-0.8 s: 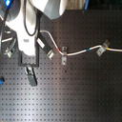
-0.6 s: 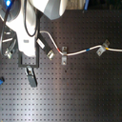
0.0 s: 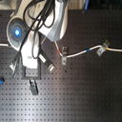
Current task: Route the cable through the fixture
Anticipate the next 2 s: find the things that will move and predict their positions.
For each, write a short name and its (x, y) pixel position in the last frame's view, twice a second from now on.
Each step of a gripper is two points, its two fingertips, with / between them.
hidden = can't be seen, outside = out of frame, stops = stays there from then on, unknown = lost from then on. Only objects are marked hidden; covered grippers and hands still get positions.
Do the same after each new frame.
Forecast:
robot's right gripper: (39, 46)/(39, 44) (35, 44)/(35, 43) (34, 47)/(34, 45) (30, 45)/(30, 44) (27, 45)/(27, 44)

